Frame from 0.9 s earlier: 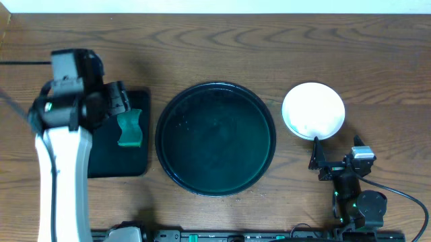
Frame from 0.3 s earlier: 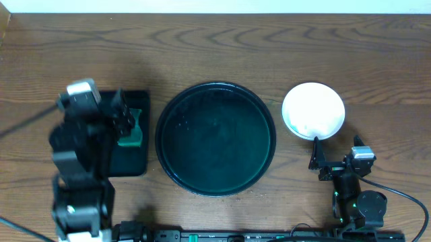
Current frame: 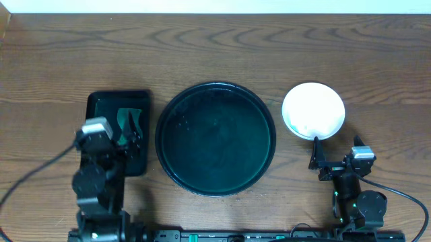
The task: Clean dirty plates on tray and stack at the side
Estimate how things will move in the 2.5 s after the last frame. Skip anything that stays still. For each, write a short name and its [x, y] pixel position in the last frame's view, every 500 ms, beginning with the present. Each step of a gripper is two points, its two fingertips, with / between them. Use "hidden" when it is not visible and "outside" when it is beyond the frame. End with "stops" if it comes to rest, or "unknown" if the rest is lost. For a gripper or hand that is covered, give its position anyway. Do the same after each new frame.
robot's left gripper: [101, 118]/[129, 114] [111, 136]/[137, 133] [114, 140]/[140, 136] stops

